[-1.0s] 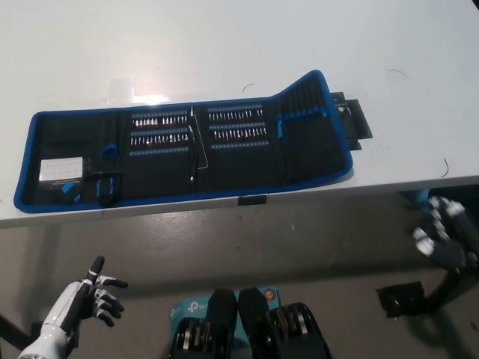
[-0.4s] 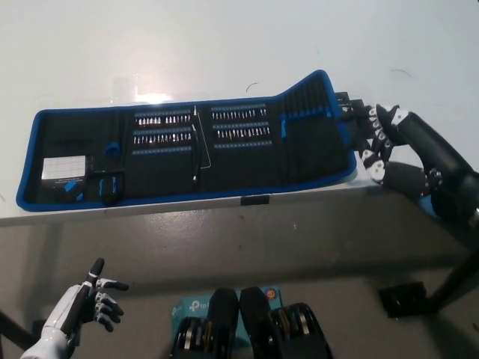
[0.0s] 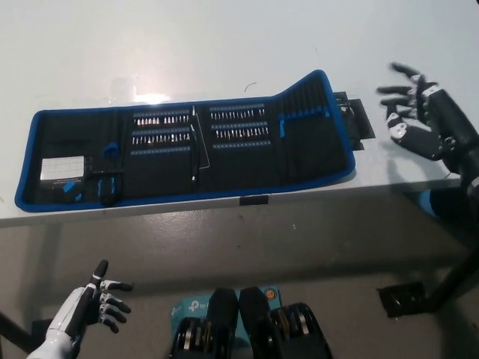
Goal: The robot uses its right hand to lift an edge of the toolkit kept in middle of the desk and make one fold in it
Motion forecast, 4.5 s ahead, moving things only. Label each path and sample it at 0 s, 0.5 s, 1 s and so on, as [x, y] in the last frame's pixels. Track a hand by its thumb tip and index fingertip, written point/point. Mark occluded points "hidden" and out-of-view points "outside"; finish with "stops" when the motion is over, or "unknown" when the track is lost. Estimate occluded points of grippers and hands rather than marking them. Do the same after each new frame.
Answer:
black toolkit case with blue trim: [189, 150] [188, 150] [188, 150] [188, 150] [184, 150] [171, 153] [148, 156] [136, 157] [132, 157] [130, 157]
left robot hand: [105, 262]/[132, 288] [105, 263]/[132, 289] [103, 262]/[131, 287] [103, 260]/[131, 285] [105, 255]/[133, 282] [107, 256]/[136, 283] [110, 255]/[138, 280] [113, 249]/[139, 275] [114, 245]/[140, 271] [115, 244]/[140, 271]
right robot hand: [391, 105]/[392, 66] [379, 126]/[394, 93] [334, 137]/[342, 108] [335, 145]/[344, 118] [328, 152]/[336, 139] [308, 151]/[310, 139] [269, 162]/[260, 147] [241, 176]/[229, 156] [232, 171]/[222, 143] [226, 179]/[216, 140]

